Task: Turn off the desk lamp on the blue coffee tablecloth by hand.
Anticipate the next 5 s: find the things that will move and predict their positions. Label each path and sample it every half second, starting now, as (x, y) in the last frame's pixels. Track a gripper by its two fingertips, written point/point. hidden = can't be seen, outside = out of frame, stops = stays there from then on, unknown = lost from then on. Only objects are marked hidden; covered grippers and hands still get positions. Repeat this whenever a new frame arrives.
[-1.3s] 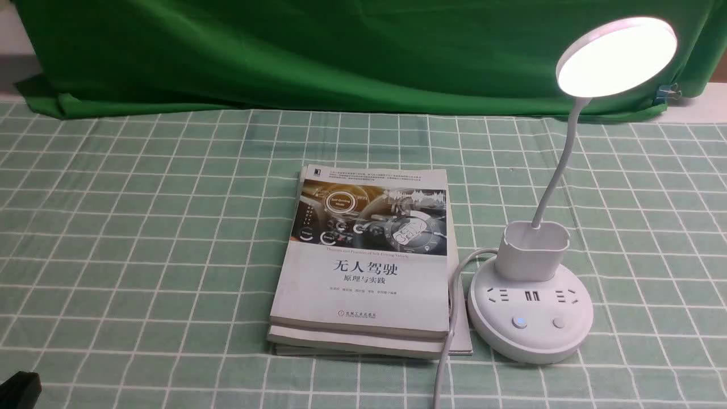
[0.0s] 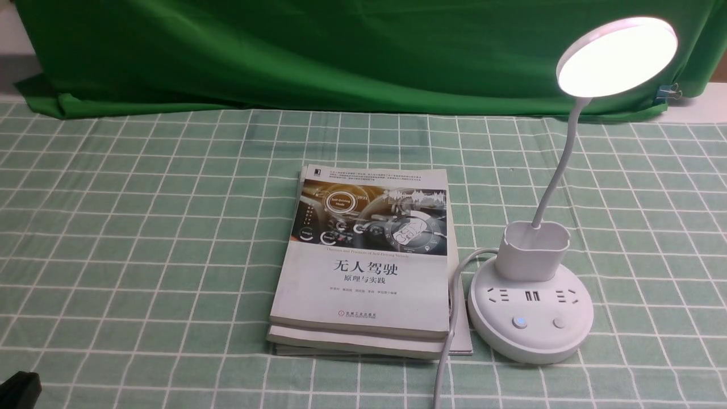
robot's right gripper: outside outside outside (664, 317)/(669, 317) (573, 309)/(577, 309) (561, 310)/(564, 309) (557, 316)/(560, 315) (556, 305)/(560, 304) (554, 312)/(558, 311) (613, 303)/(617, 302) (693, 320)/(699, 319)

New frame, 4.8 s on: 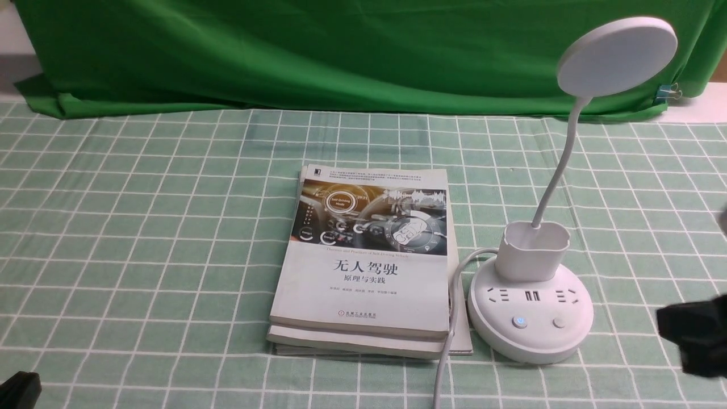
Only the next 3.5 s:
robot's right gripper: (664, 324)/(669, 323) (721, 312)/outside outside outside outside outside stops

